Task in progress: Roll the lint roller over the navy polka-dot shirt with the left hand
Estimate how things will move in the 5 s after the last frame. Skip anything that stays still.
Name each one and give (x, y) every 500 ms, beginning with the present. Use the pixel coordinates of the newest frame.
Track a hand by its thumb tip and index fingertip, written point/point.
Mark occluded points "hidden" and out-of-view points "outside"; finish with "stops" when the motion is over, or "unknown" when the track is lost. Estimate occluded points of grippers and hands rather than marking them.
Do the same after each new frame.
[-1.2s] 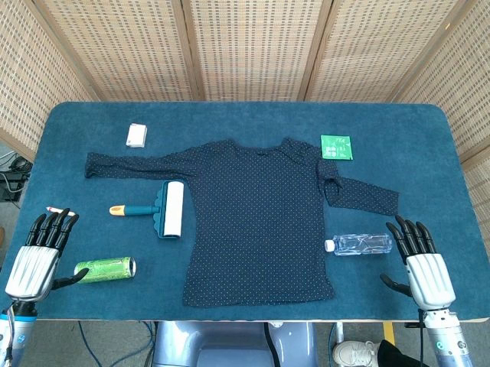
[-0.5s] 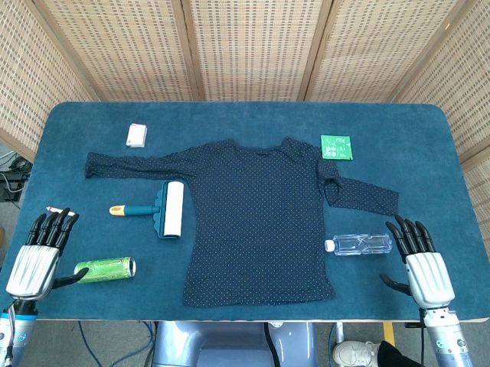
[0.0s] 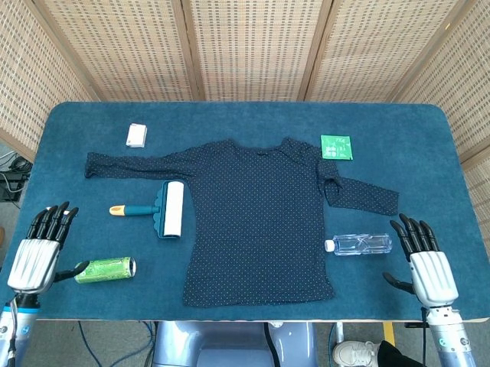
teal lint roller: (161, 209) (161, 209) (161, 209) (161, 209) (161, 209) (161, 209) (161, 209) (169, 207) (179, 203) (189, 201) (203, 204)
left robot hand: (89, 261)/(77, 208) (102, 226)/(97, 176) (116, 213)/(113, 190) (123, 211)/(122, 194) (132, 214)/(131, 200) (134, 217)/(135, 204) (136, 218)/(136, 205) (142, 213)/(143, 201) (149, 208)/(151, 196) (159, 206)/(163, 195) (178, 208)/(183, 198)
right robot hand: (384, 273)/(390, 221) (385, 271)/(393, 219) (387, 270)/(394, 218) (387, 269)/(395, 217) (387, 269)/(395, 217) (387, 269)/(395, 217) (387, 269)/(395, 217) (389, 268)/(397, 216) (391, 267)/(401, 215) (394, 266)/(404, 214) (394, 266)/(405, 214)

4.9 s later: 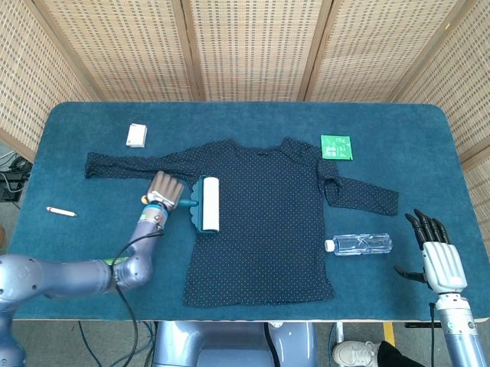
teal lint roller: (198, 204) (222, 206) (235, 207) (218, 208) (198, 208) (213, 209) (240, 209) (226, 208) (185, 202) (172, 202) (166, 204)
left robot hand: (171, 208)/(177, 197) (200, 210)/(206, 201) (214, 212)/(219, 203) (196, 212)/(202, 203) (175, 212)/(181, 202) (190, 213)/(196, 204) (220, 215)/(225, 205) (204, 213)/(210, 203) (160, 208)/(164, 197) (154, 208)/(158, 182) (144, 215)/(145, 172)
right robot hand: (394, 266)/(405, 214) (394, 266)/(406, 214) (394, 266)/(406, 214) (391, 269)/(401, 216) (388, 272)/(395, 219) (387, 272)/(395, 219) (390, 270)/(400, 217) (387, 272)/(395, 219) (379, 277)/(383, 224) (376, 279)/(379, 226) (381, 276)/(385, 223)

